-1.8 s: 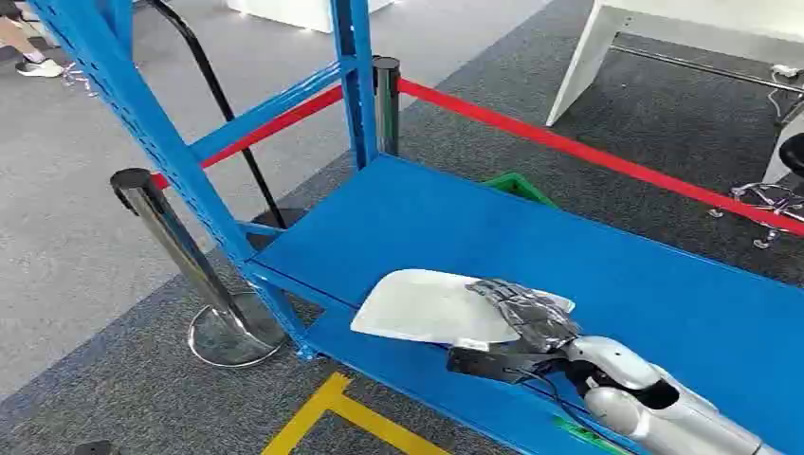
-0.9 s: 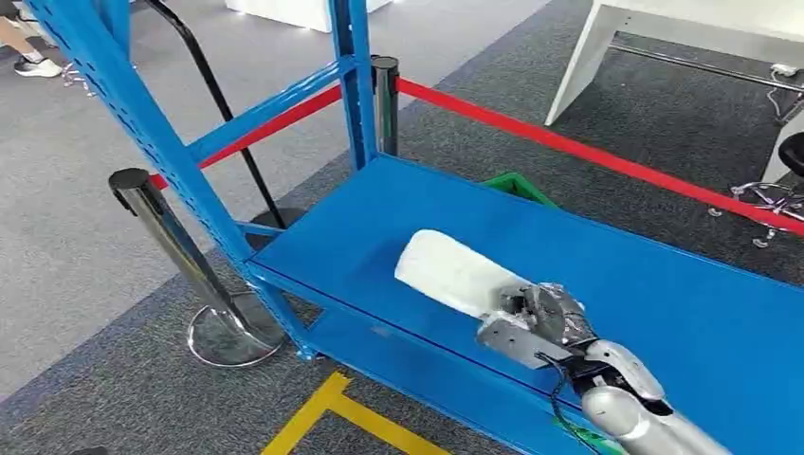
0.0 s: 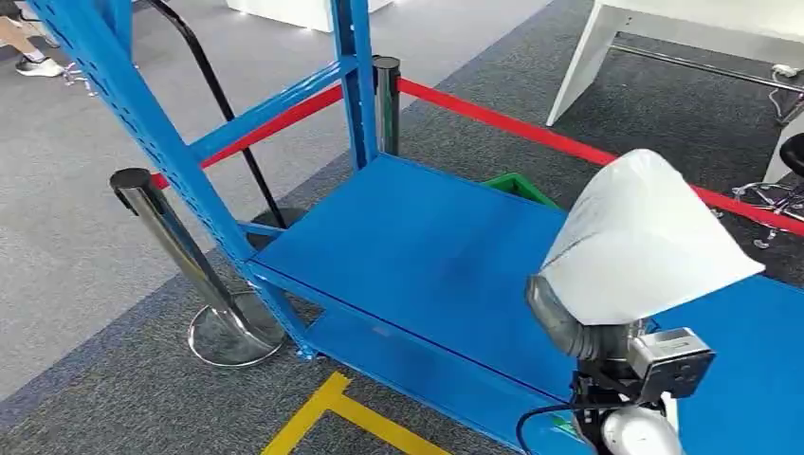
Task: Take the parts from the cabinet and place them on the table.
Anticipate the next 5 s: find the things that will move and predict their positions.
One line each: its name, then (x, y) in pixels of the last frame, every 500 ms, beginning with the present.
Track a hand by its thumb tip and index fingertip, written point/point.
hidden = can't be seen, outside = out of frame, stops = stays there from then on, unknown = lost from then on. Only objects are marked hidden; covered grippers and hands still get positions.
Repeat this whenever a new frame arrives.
white side-mirror cover: (642, 239) (629, 249) (624, 257) (618, 264) (595, 277) (570, 286) (548, 287) (550, 281) stops
right robot hand: (531, 278)/(593, 259) (514, 290)/(578, 269) (503, 298)/(568, 277) (492, 306)/(559, 285) (470, 317)/(538, 297) (451, 326)/(519, 305) (430, 331)/(497, 307) (431, 327)/(499, 303) stops

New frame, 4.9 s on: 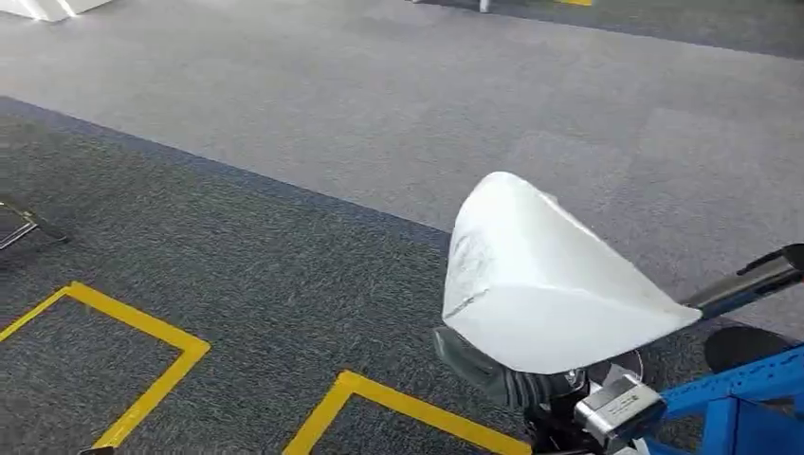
white side-mirror cover: (551, 280) (552, 282) (555, 283) (559, 284) (558, 280) (557, 277) (559, 267) (564, 262) stops
right robot hand: (436, 329)/(502, 303) (436, 330)/(503, 305) (437, 331)/(505, 306) (438, 331)/(507, 307) (440, 329)/(507, 304) (441, 328)/(507, 300) (445, 321)/(512, 291) (450, 318)/(516, 287) stops

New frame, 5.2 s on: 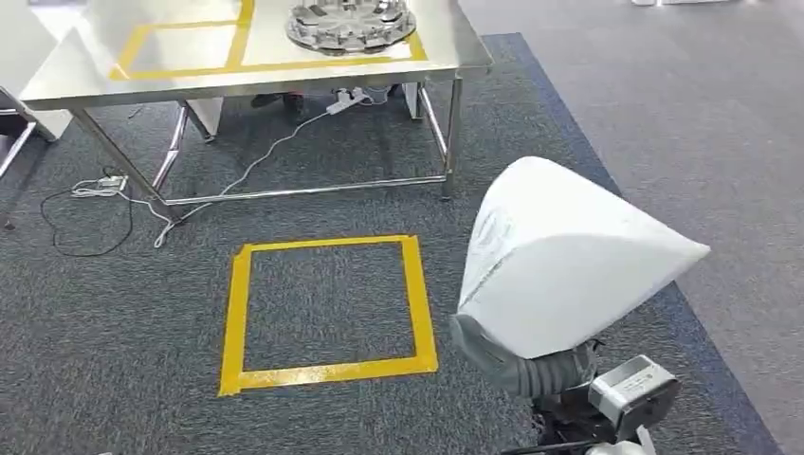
right robot hand: (452, 315)/(520, 283) (450, 319)/(516, 284) (450, 320)/(516, 284) (451, 318)/(516, 283) (452, 317)/(516, 282) (450, 326)/(515, 288) (461, 322)/(527, 287) (464, 326)/(530, 290) (468, 323)/(532, 286) stops

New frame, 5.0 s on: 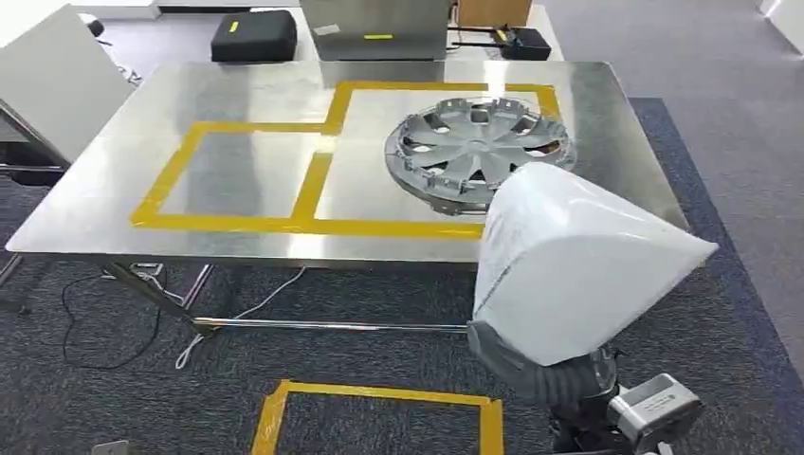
white side-mirror cover: (578, 261) (554, 260) (553, 255) (531, 259) (540, 259) (551, 255) (534, 255) (507, 254) (441, 246) (374, 239) (321, 236)
right robot hand: (470, 323)/(534, 287) (463, 329)/(525, 289) (469, 324)/(529, 284) (459, 329)/(515, 288) (464, 329)/(523, 288) (474, 323)/(533, 284) (465, 324)/(520, 283) (450, 323)/(503, 281) (409, 317)/(465, 274) (367, 310)/(428, 266) (331, 307)/(387, 261)

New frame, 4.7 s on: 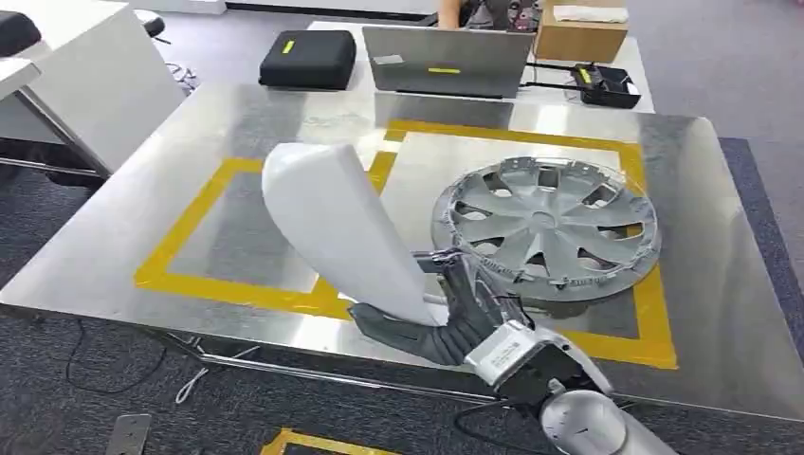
white side-mirror cover: (348, 236) (302, 236) (241, 233) (187, 219) (176, 202) (204, 178) (263, 144) (275, 148) (247, 181) (219, 213) (217, 220)
right robot hand: (350, 308)/(413, 263) (318, 307)/(369, 260) (276, 303)/(321, 267) (239, 287)/(274, 262) (228, 262)/(253, 238) (241, 234)/(267, 212) (285, 199)/(313, 182) (322, 178)/(344, 159) (347, 170)/(359, 143) (371, 161)/(374, 128) (426, 194)/(411, 156)
left robot hand: outside outside (216, 439)/(168, 419) (233, 427)/(186, 402) (247, 419)/(200, 394) (254, 414)/(208, 390) (257, 414)/(208, 391) outside outside outside outside

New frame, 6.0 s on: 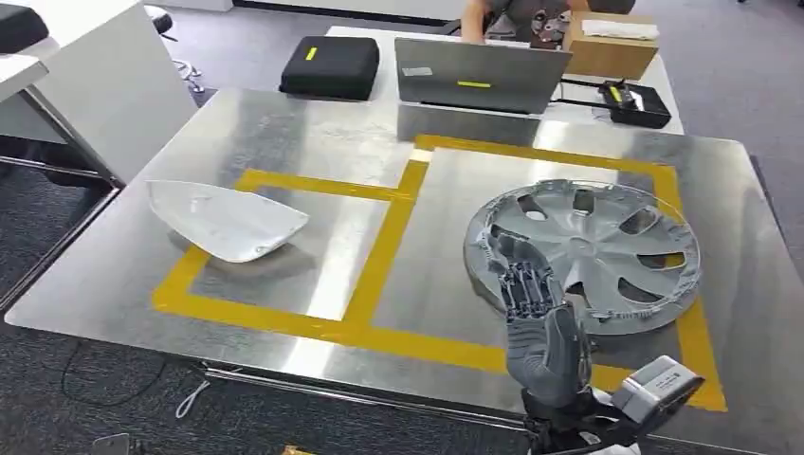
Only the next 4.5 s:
white side-mirror cover: (226, 220) (224, 214) (229, 204) (222, 189) (229, 173) (235, 157) (245, 139) (263, 123) (276, 110) (286, 99)
right robot hand: (551, 279)/(498, 235) (557, 280)/(505, 239) (559, 280)/(507, 240) (559, 279)/(507, 238) (561, 279)/(510, 238) stops

